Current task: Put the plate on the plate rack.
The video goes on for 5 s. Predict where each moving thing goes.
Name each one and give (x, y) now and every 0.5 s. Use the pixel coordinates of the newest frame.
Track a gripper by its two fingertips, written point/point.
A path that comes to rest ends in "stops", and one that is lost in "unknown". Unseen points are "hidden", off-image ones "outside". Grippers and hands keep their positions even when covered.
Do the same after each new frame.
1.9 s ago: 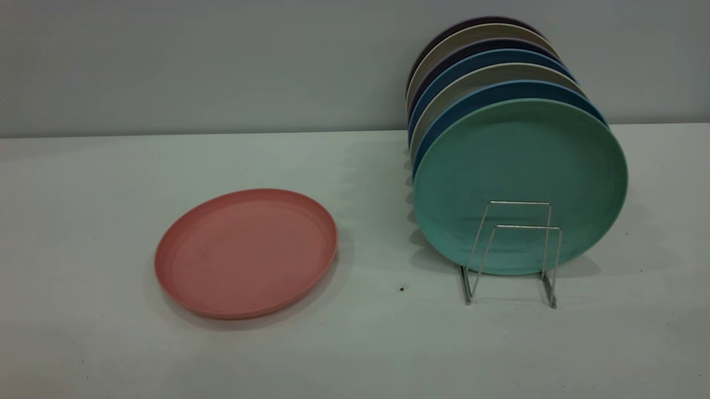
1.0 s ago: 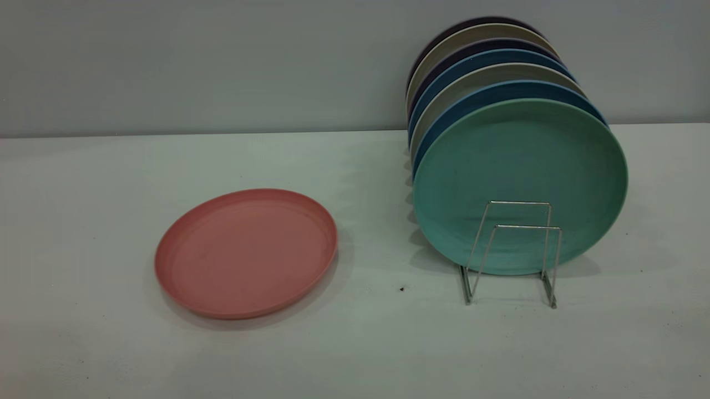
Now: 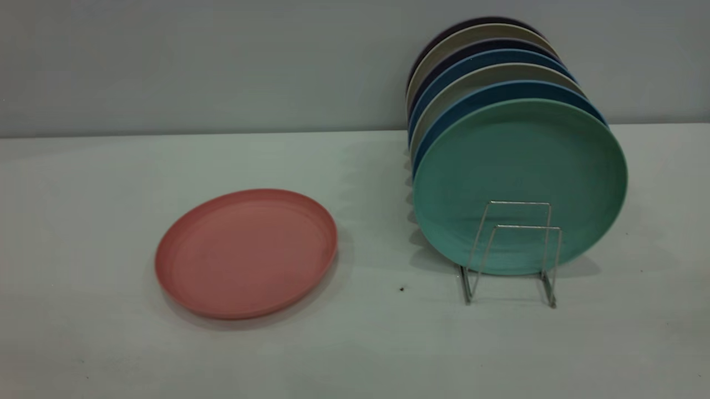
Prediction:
pink plate: (246, 253) (246, 253) (246, 253) (246, 253) (246, 253) (246, 253) (246, 253) (246, 253) (260, 254) (258, 262) (270, 198)
robot's left gripper: outside outside outside (60, 220)/(92, 214) (113, 225)/(140, 219) (145, 233)/(172, 230) (149, 240)/(176, 236) (153, 253)/(180, 248) (179, 255)/(189, 254) (183, 247)/(185, 246) (186, 174)/(186, 174)

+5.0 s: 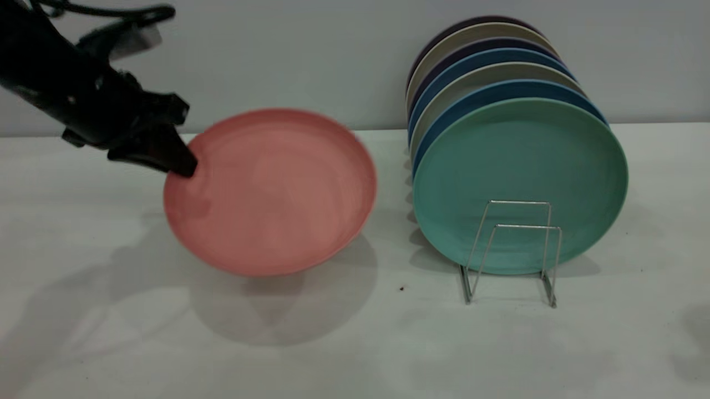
pink plate: (271, 192) (319, 131) (395, 125) (439, 137) (458, 156) (479, 182) (505, 205) (544, 213) (579, 191) (581, 128) (566, 95)
robot's left gripper: (189, 169)/(190, 169) (217, 111)/(218, 110) (291, 112)/(292, 112) (327, 120)/(328, 119) (355, 133)/(356, 133) (367, 159)/(368, 159) (364, 157)/(383, 154) (351, 160)/(383, 154) (281, 110)/(310, 97) (266, 102)/(294, 89) (265, 102)/(294, 89)
robot's right gripper: outside outside (645, 64)/(672, 90) (556, 121)/(586, 142) (521, 148)/(546, 164) (531, 165)/(540, 169) (544, 185)/(552, 187) (581, 212)/(590, 211) (619, 158)/(625, 151) (631, 68)/(633, 56) (597, 43)/(598, 29)

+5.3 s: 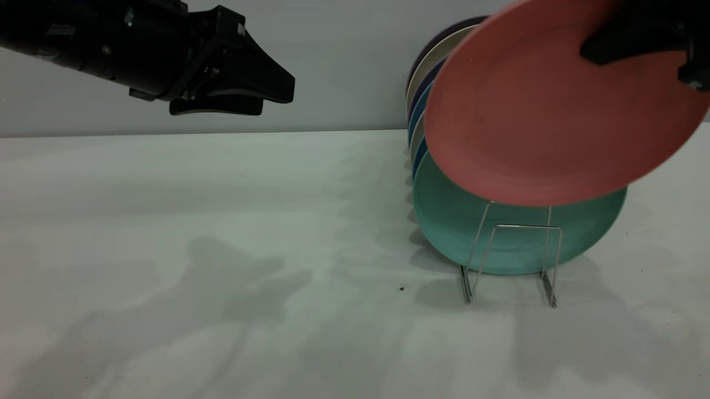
pink plate: (569, 96) (555, 105) (546, 131) (536, 157) (526, 183) (523, 199) (526, 213) stops
robot's left gripper: (263, 102)/(293, 89) (265, 88)/(294, 75) (265, 88)/(294, 74) (264, 88)/(293, 75) (264, 88)/(293, 75) (264, 88)/(293, 75) (264, 88)/(293, 75) (264, 88)/(293, 75) (246, 32)/(277, 20) outside outside
robot's right gripper: (591, 54)/(592, 40) (577, 66)/(578, 54) (567, 97)/(568, 85) (559, 129)/(560, 117) (543, 149)/(544, 138) (538, 165)/(539, 151) (536, 178)/(538, 137) (542, 129)/(549, 87) outside outside outside

